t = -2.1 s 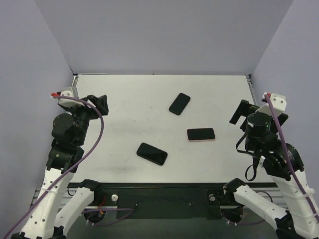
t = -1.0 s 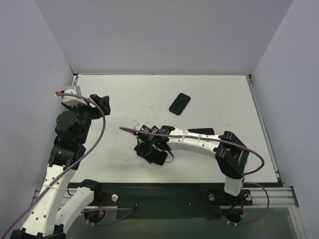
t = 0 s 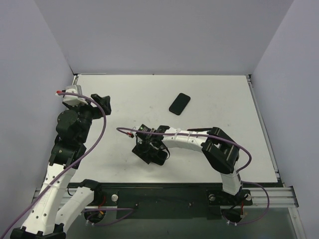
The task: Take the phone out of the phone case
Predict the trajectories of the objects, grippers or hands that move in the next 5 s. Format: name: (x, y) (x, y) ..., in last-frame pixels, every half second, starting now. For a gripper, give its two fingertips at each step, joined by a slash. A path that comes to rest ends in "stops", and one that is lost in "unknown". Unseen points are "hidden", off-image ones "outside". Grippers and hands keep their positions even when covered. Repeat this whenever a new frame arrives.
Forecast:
black phone in dark case: (152, 154) (152, 154) (161, 154) (172, 151) (176, 148) (175, 146) (171, 141) (165, 136) (159, 131) (158, 127) (161, 123)
robot's left gripper: (90, 99)/(108, 96) (91, 99)/(109, 96) (86, 103)/(103, 98) (121, 104)/(131, 100) (161, 127)/(166, 123) (171, 145)/(176, 144) (171, 139)/(172, 139) (150, 117)/(151, 117) (151, 125)/(151, 125) (153, 128)/(153, 128) (153, 123)/(154, 123)
robot's right gripper: (147, 161)/(158, 147) (149, 160)/(155, 149) (157, 161)/(165, 150) (169, 146)/(180, 138) (173, 154)/(182, 143) (173, 153)/(182, 141) (170, 149)/(184, 137) (172, 130)/(186, 132) (165, 121)/(169, 125) (167, 121)/(167, 123) (164, 116)/(165, 116)

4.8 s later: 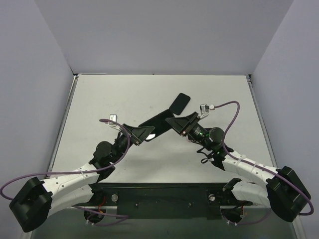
black phone in dark case: (158, 125) (165, 121) (173, 126) (173, 123) (173, 123) (171, 121) (164, 117) (168, 116) (169, 118) (171, 115) (170, 113)
robot's left gripper: (153, 126)/(153, 126) (150, 126)/(156, 125) (148, 131)/(154, 132) (155, 132)/(156, 133) (158, 130)/(158, 131) (156, 129)/(156, 130) (159, 136)/(158, 137) (157, 127)/(153, 135) (163, 129)/(162, 134) (165, 133)/(165, 134) (165, 130)/(164, 132)
robot's right gripper: (166, 119)/(166, 120) (174, 114)/(174, 114) (181, 118)/(181, 118) (180, 115)/(180, 115) (180, 114)/(180, 114) (178, 110)/(177, 111) (160, 104)/(159, 105) (168, 101)/(167, 102) (168, 103)/(168, 103) (172, 100)/(171, 101) (170, 97)/(169, 98)

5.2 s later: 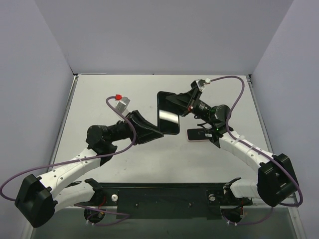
black phone in dark case: (168, 113) (171, 119) (173, 122) (175, 119) (177, 123) (178, 123) (179, 117) (180, 105) (181, 95) (179, 88) (177, 85)
robot's left gripper: (164, 131)/(163, 133) (165, 130)/(164, 133) (163, 126)/(161, 136) (171, 133)/(171, 135) (173, 137)/(173, 138) (171, 143)/(171, 143) (170, 130)/(170, 133) (166, 114)/(166, 115) (167, 105)/(167, 104) (167, 96)/(166, 96) (166, 98)/(165, 99)
robot's right gripper: (166, 98)/(164, 99) (163, 97)/(162, 99) (167, 106)/(167, 107) (169, 103)/(169, 104) (170, 123)/(174, 121) (172, 124)/(172, 123) (177, 109)/(177, 109) (177, 99)/(177, 99) (178, 88)/(178, 89) (175, 78)/(174, 79) (172, 77)/(170, 79)

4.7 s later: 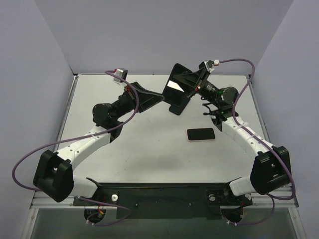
black phone in dark case: (177, 85) (177, 85) (176, 86) (181, 88) (179, 95) (176, 98) (175, 99) (176, 98) (173, 98) (170, 95) (171, 92)
robot's left gripper: (165, 96)/(165, 97) (167, 99)/(167, 100) (165, 103)/(166, 105) (167, 112)/(169, 115) (166, 114)/(167, 120) (170, 115)/(169, 118) (171, 116)/(170, 120) (172, 117)/(172, 118) (168, 117)/(168, 118) (167, 117)/(167, 120) (167, 121)/(167, 124)
robot's right gripper: (173, 77)/(171, 79) (172, 77)/(170, 79) (168, 77)/(166, 79) (168, 81)/(167, 83) (169, 87)/(169, 88) (167, 90)/(167, 90) (167, 90)/(168, 90) (168, 89)/(168, 90) (165, 88)/(165, 89) (162, 83)/(161, 86) (166, 81)/(165, 83)

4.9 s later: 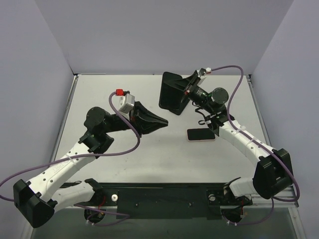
black phone in dark case: (170, 91) (175, 98) (179, 104) (176, 105) (172, 107) (170, 103) (172, 99) (174, 96) (176, 96) (176, 99) (174, 102)
robot's left gripper: (167, 121)/(167, 123) (159, 109)/(159, 120) (167, 112)/(165, 115) (173, 113)/(173, 114) (173, 114)/(174, 114) (164, 108)/(164, 108) (168, 112)/(169, 112) (167, 115)/(168, 116) (173, 120)/(171, 121) (173, 121)/(172, 122) (174, 124)/(174, 124)
robot's right gripper: (165, 81)/(164, 84) (169, 88)/(169, 89) (170, 96)/(171, 96) (166, 100)/(166, 100) (166, 99)/(168, 100) (167, 105)/(169, 105) (164, 95)/(164, 95) (174, 81)/(174, 82) (173, 85)/(172, 86) (171, 88)/(171, 89) (169, 90)/(169, 91)

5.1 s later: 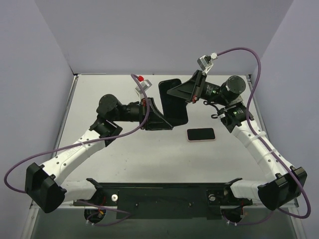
black phone in dark case: (173, 103) (168, 104) (167, 106) (169, 98) (168, 87) (167, 83) (165, 87) (163, 92) (163, 95) (163, 93) (162, 91)
robot's left gripper: (173, 126)/(173, 126) (171, 127)/(171, 129) (172, 128)/(172, 131) (167, 120)/(167, 122) (163, 108)/(164, 109) (162, 104)/(163, 104) (163, 109)/(164, 109) (162, 111)/(163, 111) (161, 110)/(161, 110) (158, 102)/(159, 102) (157, 101)/(158, 102)
robot's right gripper: (167, 92)/(167, 93) (160, 93)/(160, 94) (157, 95)/(156, 97) (161, 87)/(161, 88) (163, 75)/(162, 77) (164, 71)/(162, 73) (161, 74)/(160, 76) (160, 80)/(159, 82) (157, 87)/(157, 89) (159, 80)/(157, 82) (159, 80)/(157, 83)

